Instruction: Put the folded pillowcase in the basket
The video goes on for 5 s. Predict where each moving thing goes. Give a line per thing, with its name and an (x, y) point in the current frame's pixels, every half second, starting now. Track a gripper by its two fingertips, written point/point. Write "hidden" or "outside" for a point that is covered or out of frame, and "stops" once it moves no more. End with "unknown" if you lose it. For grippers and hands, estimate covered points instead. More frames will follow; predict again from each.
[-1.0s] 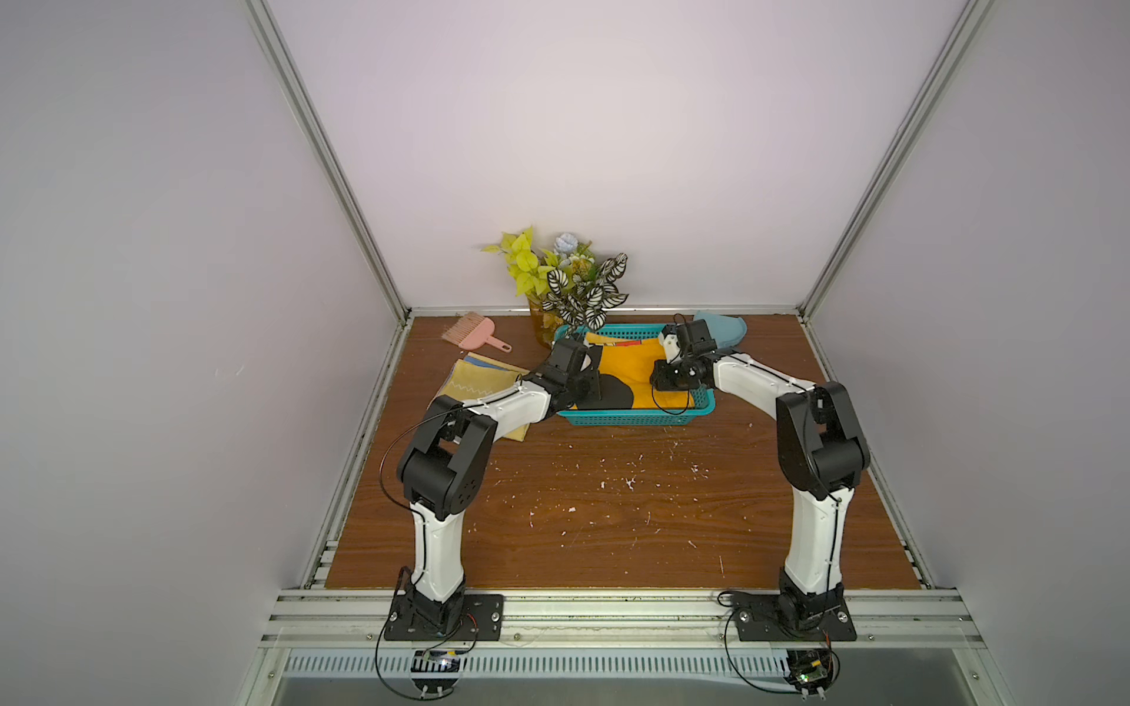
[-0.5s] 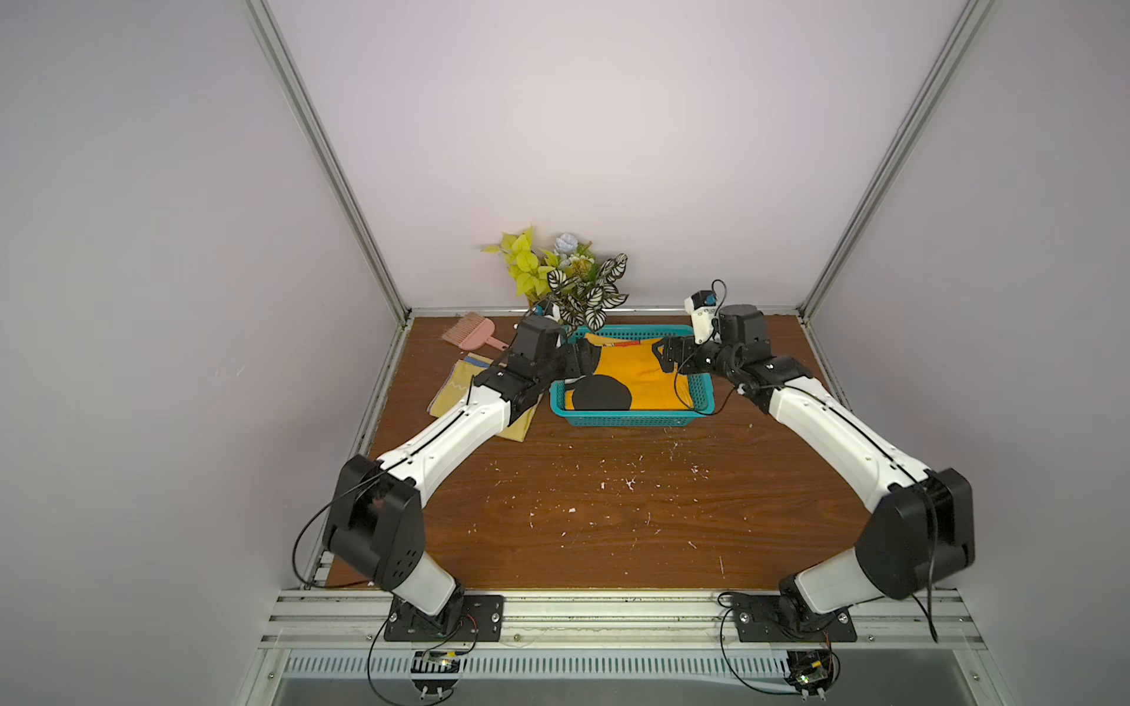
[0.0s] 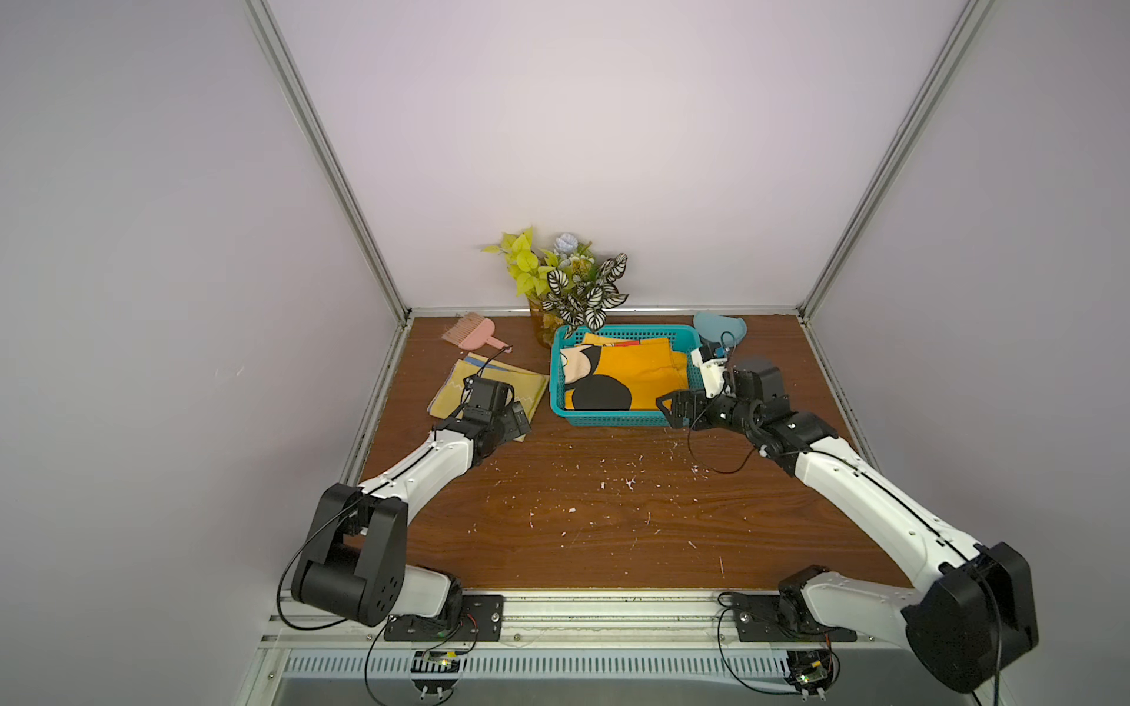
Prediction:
folded pale yellow pillowcase: (489, 395) (489, 395) (491, 392) (498, 415) (514, 464) (553, 479) (603, 490) (609, 489) stops
robot's left gripper: (479, 433)/(518, 417) (484, 443)/(518, 426) (506, 425)/(508, 424) (512, 450)/(513, 450) (526, 505)/(526, 504) (579, 511)/(580, 511) (635, 520)/(652, 522) (619, 503)/(663, 511) (518, 504)/(561, 495) (552, 495)/(589, 487) (572, 501)/(574, 500)
robot's right gripper: (657, 399)/(691, 394) (659, 420)/(694, 416) (660, 423)/(695, 419) (662, 429)/(696, 425) (660, 437)/(693, 434) (660, 453)/(692, 455) (660, 458)/(691, 460) (662, 470)/(692, 473) (648, 477)/(677, 478) (635, 478)/(661, 478) (643, 488)/(644, 488)

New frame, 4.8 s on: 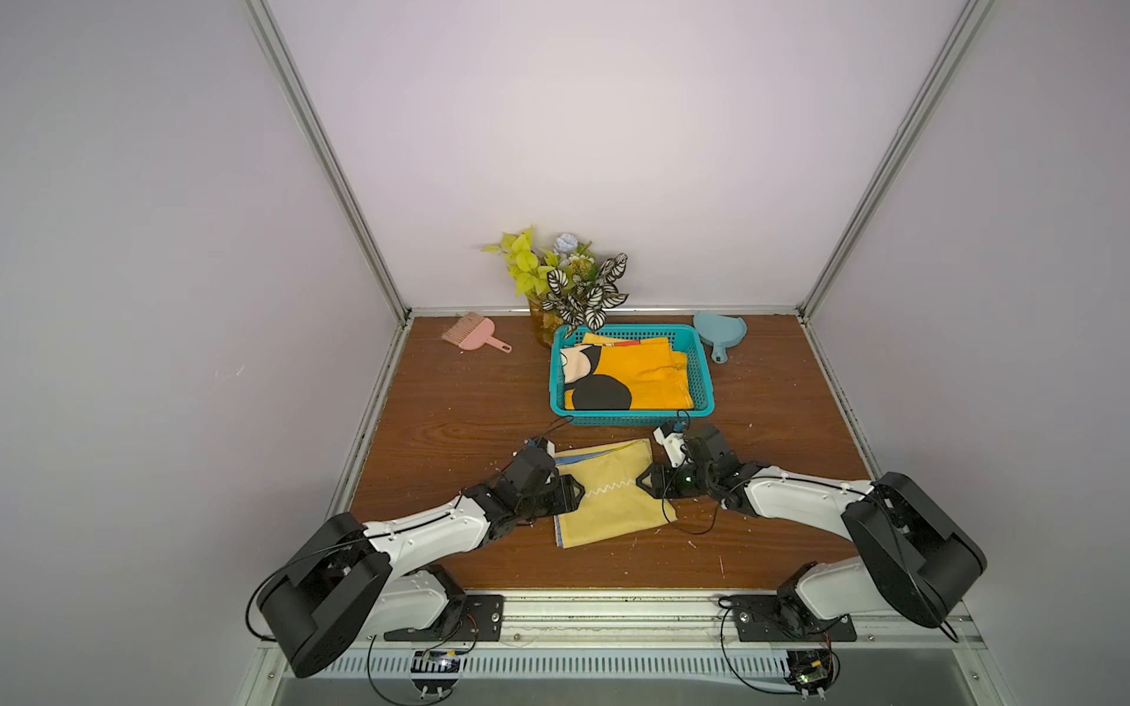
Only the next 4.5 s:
folded pale yellow pillowcase: (613, 491) (619, 487) (626, 448) (630, 390) (628, 363) stops
robot's left gripper: (562, 496)/(584, 491) (580, 501)/(581, 501) (600, 448)/(601, 448) (593, 384)/(594, 384) (589, 354)/(595, 354) (557, 348)/(597, 346) (473, 386)/(518, 382) (440, 410)/(484, 405) (433, 409)/(477, 402) (429, 414)/(473, 406)
robot's right gripper: (635, 483)/(650, 482) (649, 491)/(650, 491) (645, 444)/(646, 444) (654, 374)/(656, 374) (649, 346)/(651, 346) (652, 344)/(676, 345) (711, 385)/(754, 388) (742, 399)/(787, 403) (734, 418)/(777, 419) (735, 409)/(779, 410)

